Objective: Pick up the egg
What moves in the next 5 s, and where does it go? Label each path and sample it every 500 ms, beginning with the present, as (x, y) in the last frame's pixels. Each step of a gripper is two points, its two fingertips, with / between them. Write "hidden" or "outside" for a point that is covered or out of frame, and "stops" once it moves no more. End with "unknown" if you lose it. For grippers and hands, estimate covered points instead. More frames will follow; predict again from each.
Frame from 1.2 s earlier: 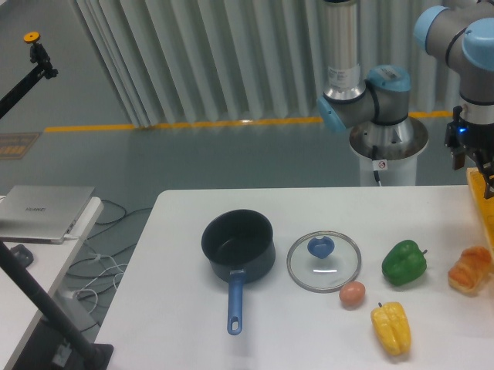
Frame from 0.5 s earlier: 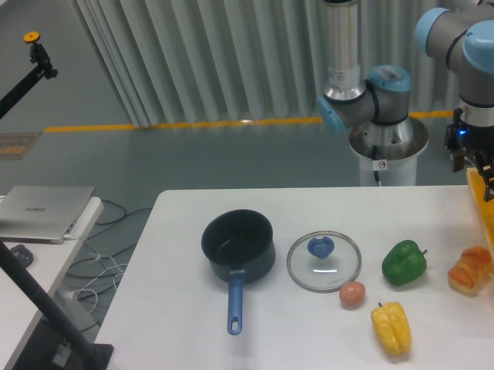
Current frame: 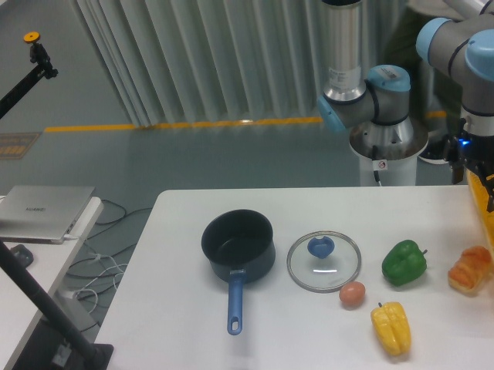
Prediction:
robot gripper: (455, 183)/(490, 211) (439, 201)/(477, 229) (403, 219)/(443, 245) (368, 239)/(410, 260) (356, 250)/(400, 267) (352, 260)/(398, 271) (344, 270)/(391, 280) (334, 279)/(380, 288) (332, 285)/(376, 294) (330, 289)/(373, 298) (333, 291)/(369, 298)

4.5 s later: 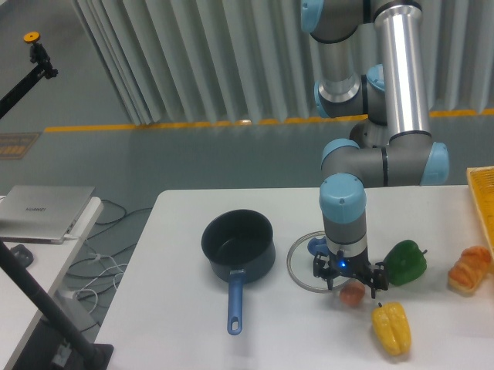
brown egg: (352, 294) (352, 294) (351, 294) (351, 293) (351, 292) (348, 287) (343, 278) (340, 266) (342, 253) (344, 240) (365, 230)
robot gripper: (330, 289)/(373, 298) (333, 291)/(369, 298) (336, 292)/(366, 299) (339, 293)/(363, 299) (339, 292)/(363, 298) (337, 288)/(361, 294) (331, 279)/(356, 285) (329, 266)/(354, 273) (331, 251)/(356, 260) (333, 237)/(358, 247) (355, 226)/(378, 239)

